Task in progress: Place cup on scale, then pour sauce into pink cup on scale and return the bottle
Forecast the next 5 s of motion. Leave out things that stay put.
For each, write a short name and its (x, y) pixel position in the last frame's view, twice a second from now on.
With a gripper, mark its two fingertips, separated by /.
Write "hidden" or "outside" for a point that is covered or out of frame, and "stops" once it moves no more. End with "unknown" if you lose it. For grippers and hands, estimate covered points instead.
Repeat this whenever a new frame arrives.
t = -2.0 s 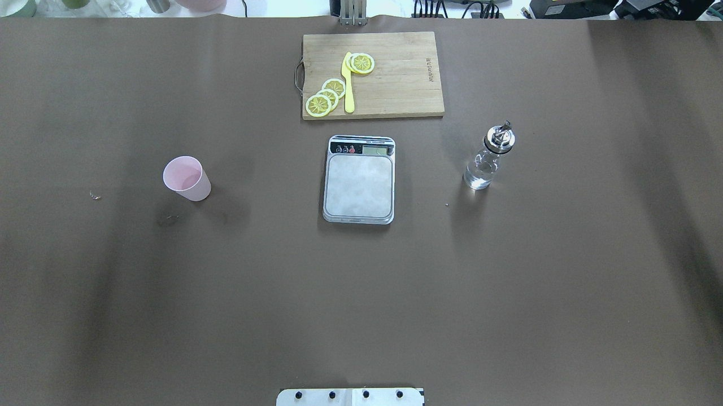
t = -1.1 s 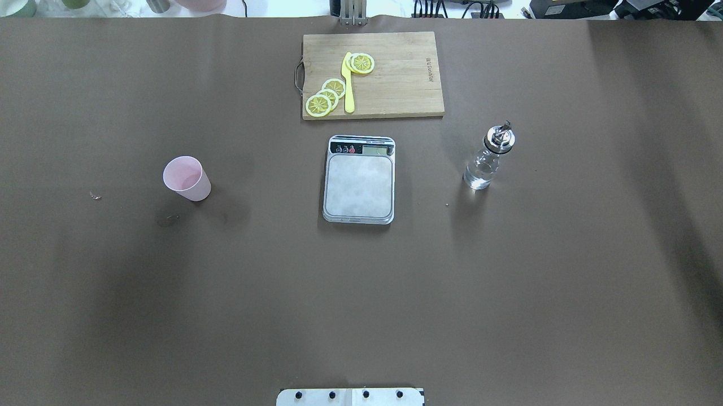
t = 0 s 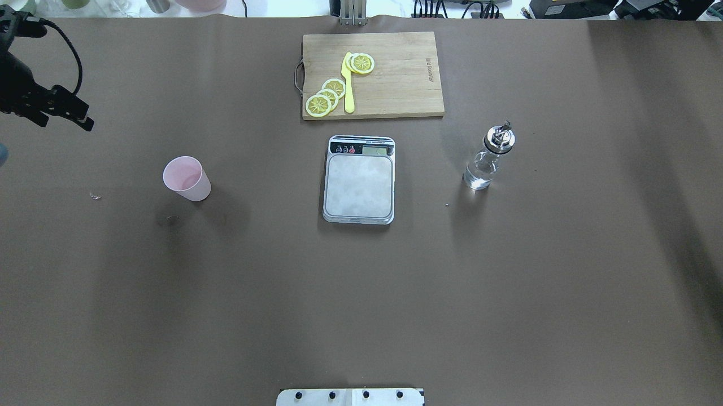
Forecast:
pink plastic cup: (186, 178) (186, 178) (186, 178) (186, 178) (186, 178) (186, 178) (186, 178) (186, 178) (205, 172) (235, 162) (264, 152)
robot's left gripper: (46, 122)/(89, 127) (91, 132)/(134, 132) (115, 141)/(158, 142) (128, 144)/(170, 145) (133, 153)/(175, 155) (141, 161)/(181, 163) (146, 164)/(184, 167) (159, 173)/(183, 175) (174, 174)/(175, 174) (192, 162)/(193, 163) (241, 147)/(242, 147)

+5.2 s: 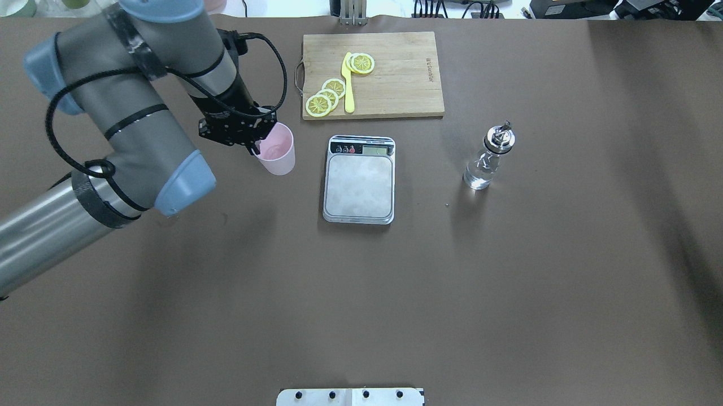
pink plastic cup: (275, 149) (328, 165) (377, 180) (376, 176) (377, 174) (371, 173) (365, 171) stops
robot's left gripper: (263, 152)/(264, 152) (331, 174)/(333, 174) (357, 181)/(358, 181) (354, 177)/(355, 177) (356, 174)/(357, 174) (347, 175)/(348, 175) (339, 165)/(357, 161) (285, 144)/(332, 135) (183, 113)/(232, 114) (136, 100)/(184, 104) (129, 99)/(177, 104)
robot's right gripper: outside outside outside (721, 153)/outside (720, 153)/outside (720, 152)/outside (717, 152)/outside (712, 153)/outside (674, 160)/(711, 148) (622, 160)/(657, 147) (591, 165)/(623, 147)

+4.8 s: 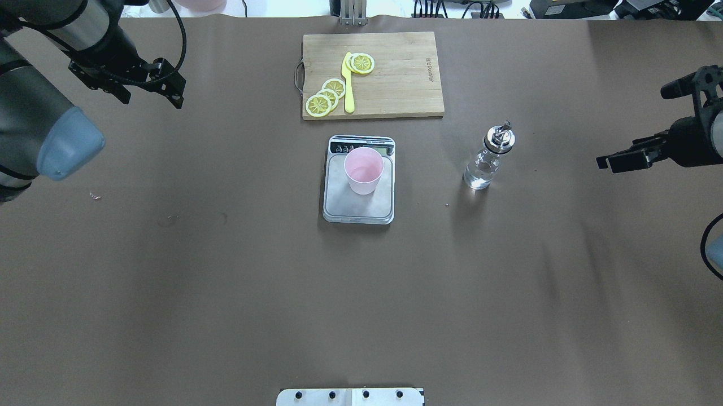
robot's right gripper: (599, 163)/(632, 148) (572, 166)/(605, 145) (544, 178)/(577, 153) (521, 201)/(553, 176) (509, 204)/(544, 180) (490, 199)/(524, 177) (488, 196)/(522, 174) (491, 191)/(525, 170) (482, 186)/(515, 166) stops

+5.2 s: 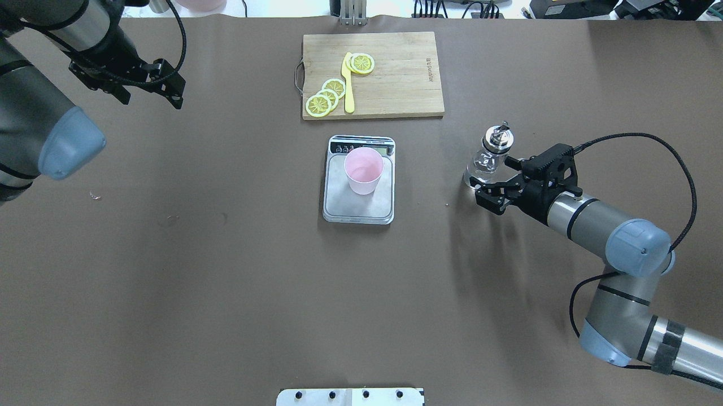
clear glass bottle with metal spout: (488, 158) (488, 158) (488, 158) (488, 158) (488, 158) (488, 158) (490, 157) (491, 156) (492, 154) (492, 149) (492, 141)
robot's right gripper: (472, 180)/(504, 161) (471, 173)/(503, 154) (477, 168)/(508, 151) (474, 167)/(505, 150) (469, 166)/(499, 149) (466, 166)/(496, 149) (466, 165)/(495, 149) (470, 164)/(493, 151) (469, 163)/(492, 150) (469, 159)/(492, 146) (468, 152)/(492, 138)

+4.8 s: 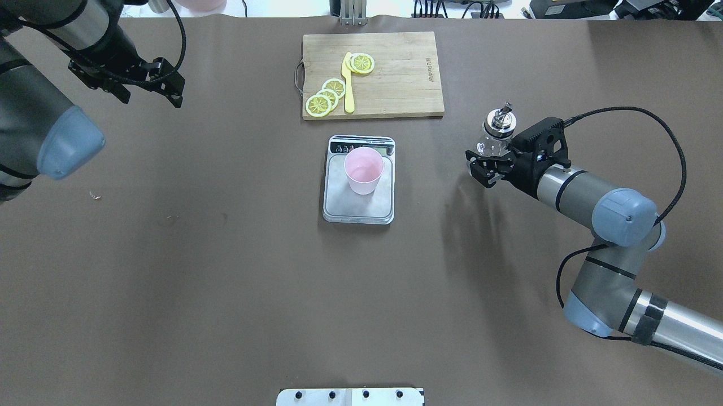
clear glass bottle with metal spout: (490, 143) (494, 137) (498, 129) (500, 129) (498, 130) (487, 135) (472, 138) (461, 139) (458, 138) stops
robot's left gripper: (130, 98)/(178, 103) (129, 98)/(178, 103) (129, 99)/(177, 103) (120, 101)/(168, 107) (74, 99)/(120, 111) (29, 111)/(72, 126) (1, 122)/(40, 140) outside/(21, 142) outside/(3, 141) outside outside
robot's right gripper: (468, 154)/(491, 141) (471, 148)/(496, 134) (483, 142)/(509, 122) (500, 141)/(525, 117) (488, 148)/(510, 121) (485, 151)/(503, 122) (473, 153)/(488, 122) (463, 154)/(475, 123) (467, 154)/(478, 123) (464, 152)/(474, 121) (464, 151)/(471, 120)

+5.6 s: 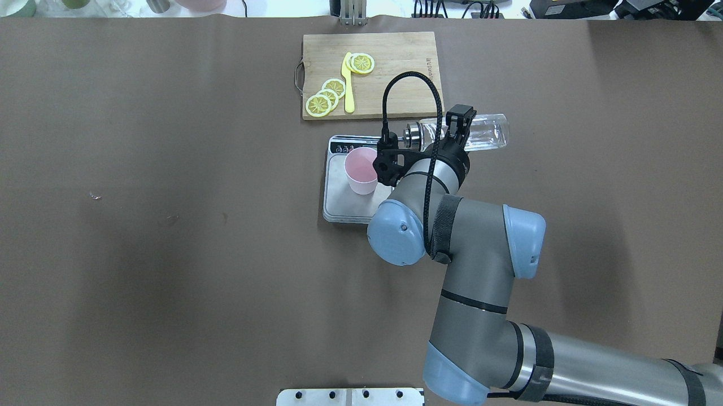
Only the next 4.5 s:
clear glass bottle with metal spout: (451, 134) (452, 127) (453, 127) (450, 135) (440, 138) (453, 138) (471, 137) (494, 129) (509, 127) (524, 142)
robot's right gripper: (466, 142)/(470, 111) (466, 138)/(468, 106) (468, 137)/(470, 105) (462, 146)/(469, 114) (446, 153)/(460, 123) (459, 152)/(480, 123) (458, 161)/(484, 137) (476, 151)/(505, 133) (486, 147)/(515, 135) (498, 159)/(525, 149)

